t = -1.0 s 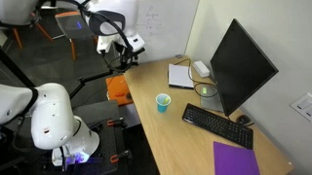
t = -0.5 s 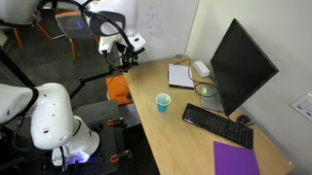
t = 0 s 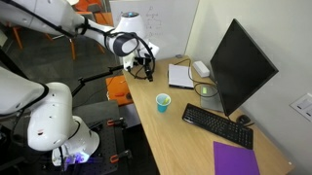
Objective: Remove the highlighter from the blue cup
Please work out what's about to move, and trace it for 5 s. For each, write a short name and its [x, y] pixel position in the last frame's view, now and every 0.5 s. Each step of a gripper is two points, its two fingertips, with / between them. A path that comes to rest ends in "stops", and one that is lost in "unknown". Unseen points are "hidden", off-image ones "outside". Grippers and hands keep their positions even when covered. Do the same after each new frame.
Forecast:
yellow highlighter: [164, 104] [164, 104] [164, 104] [164, 103] [164, 103] [164, 103] [164, 103] [164, 103] [164, 102] [164, 98] [163, 91]
gripper: [151, 80]/[148, 70] [161, 92]/[157, 83] [162, 98]/[159, 90] [164, 100]/[162, 94] [164, 102]/[162, 97] [165, 103]/[163, 99] [165, 100]/[164, 98] [166, 101]/[165, 99] [167, 99]/[166, 97] [169, 94]/[168, 92] [165, 91]/[165, 89]

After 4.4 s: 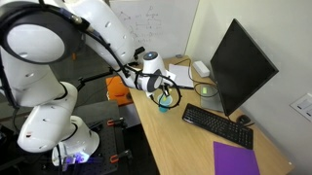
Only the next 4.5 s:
yellow highlighter: [164, 100] [163, 92] [163, 85] [160, 81] [151, 83] [148, 88] [151, 93] [152, 96] [154, 98] [156, 99]
blue plastic cup: [164, 103] [161, 99] [158, 95] [158, 92] [162, 91] [167, 91] [170, 91] stops
gripper: [168, 95]/[167, 93] [169, 92]/[168, 89] [161, 80]/[160, 78] [164, 81]/[164, 78] [155, 84]/[155, 81] [150, 88]/[151, 86] [154, 94]/[155, 92] [154, 97]/[155, 95] [155, 97]/[158, 91] [155, 91]/[160, 82]

